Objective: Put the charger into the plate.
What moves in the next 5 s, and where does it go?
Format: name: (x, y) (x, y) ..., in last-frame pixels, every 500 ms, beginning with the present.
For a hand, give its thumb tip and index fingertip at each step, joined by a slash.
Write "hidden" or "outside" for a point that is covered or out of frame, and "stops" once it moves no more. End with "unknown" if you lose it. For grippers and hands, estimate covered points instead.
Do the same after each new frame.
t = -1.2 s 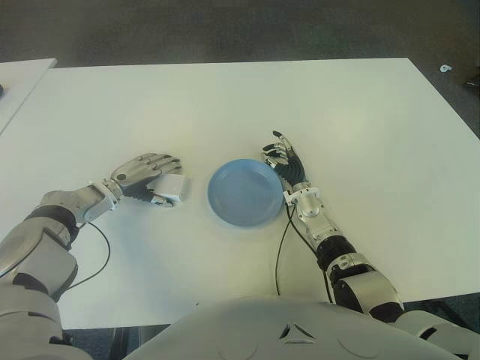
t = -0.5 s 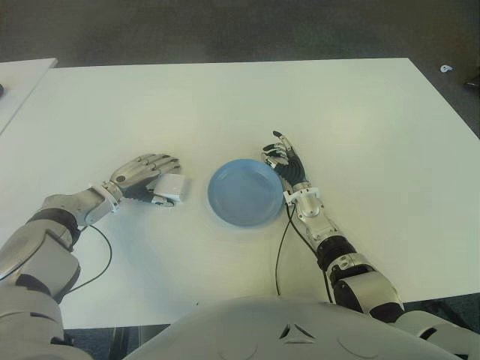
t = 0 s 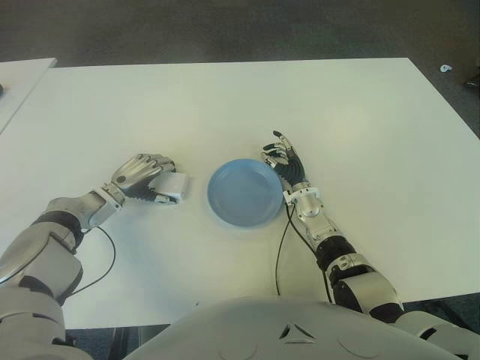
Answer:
white charger: (170, 186) (174, 182) (175, 183) (175, 183) (179, 173) (187, 153) (200, 150) (216, 151) (232, 161) (241, 168) (250, 176)
left robot hand: (178, 202)/(175, 171) (182, 198)/(177, 168) (183, 199)/(178, 168) (184, 199)/(178, 168) (188, 189)/(181, 157) (196, 170)/(188, 137) (207, 168)/(200, 134) (223, 170)/(217, 135) (236, 181)/(233, 146) (243, 187)/(243, 152) (242, 190)/(248, 152)
right robot hand: (263, 154)/(274, 132) (262, 152)/(274, 131) (262, 151)/(274, 131) (262, 151)/(274, 131) (264, 150)/(275, 130) (265, 150)/(276, 130) (268, 148)/(280, 129) (273, 145)/(285, 126) (280, 142)/(291, 125) (285, 139)/(294, 124) (287, 138)/(296, 124)

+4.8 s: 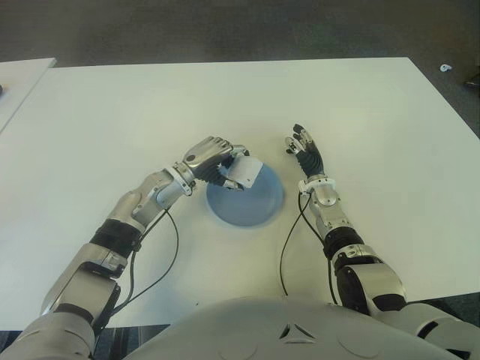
white charger: (245, 172) (258, 182) stops
left robot hand: (244, 190)/(248, 155) (239, 191)/(248, 146) (237, 189)/(244, 146) (234, 169)/(235, 123) (212, 142)/(206, 104) (184, 127)/(173, 111) (187, 132)/(180, 122) (188, 134)/(181, 122) (189, 136)/(182, 123) (189, 138)/(180, 124) (190, 142)/(180, 126)
right robot hand: (287, 138)/(295, 124) (288, 138)/(296, 124) (287, 138)/(296, 124) (287, 137)/(296, 124) (287, 137)/(295, 124) (288, 138)/(296, 124) (288, 139)/(297, 124) (290, 140)/(299, 124) (291, 141)/(301, 125) (292, 142)/(302, 126) (294, 145)/(305, 127)

